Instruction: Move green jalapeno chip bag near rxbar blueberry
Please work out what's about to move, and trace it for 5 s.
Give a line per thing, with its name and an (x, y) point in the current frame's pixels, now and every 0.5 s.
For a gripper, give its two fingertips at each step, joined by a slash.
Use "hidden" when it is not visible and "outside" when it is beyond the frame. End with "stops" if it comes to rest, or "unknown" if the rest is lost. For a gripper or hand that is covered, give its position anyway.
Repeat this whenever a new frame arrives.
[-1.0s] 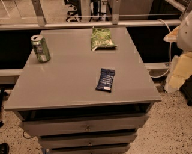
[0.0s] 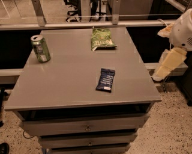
green jalapeno chip bag: (102, 39) (102, 39) (102, 39) (102, 39) (102, 39) (102, 39) (100, 39) (102, 37) (106, 34) (111, 39) (116, 53)
robot gripper: (155, 79)/(158, 33) (137, 62)/(147, 28) (124, 51)/(136, 26) (114, 44)/(124, 25) (105, 44)/(115, 28) (98, 49)/(108, 33) (97, 49)/(103, 41) (102, 43)/(104, 40) (107, 38)/(109, 35) (114, 42)/(115, 39) (121, 56)/(123, 51)

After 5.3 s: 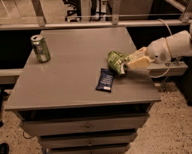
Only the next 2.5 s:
green jalapeno chip bag: (120, 62) (123, 68) (125, 72) (127, 74) (128, 74) (128, 75)
robot gripper: (126, 65)/(128, 60) (130, 71)/(131, 65) (133, 76)/(134, 66) (138, 80)/(137, 63) (148, 82)/(144, 55) (154, 84)/(148, 50)

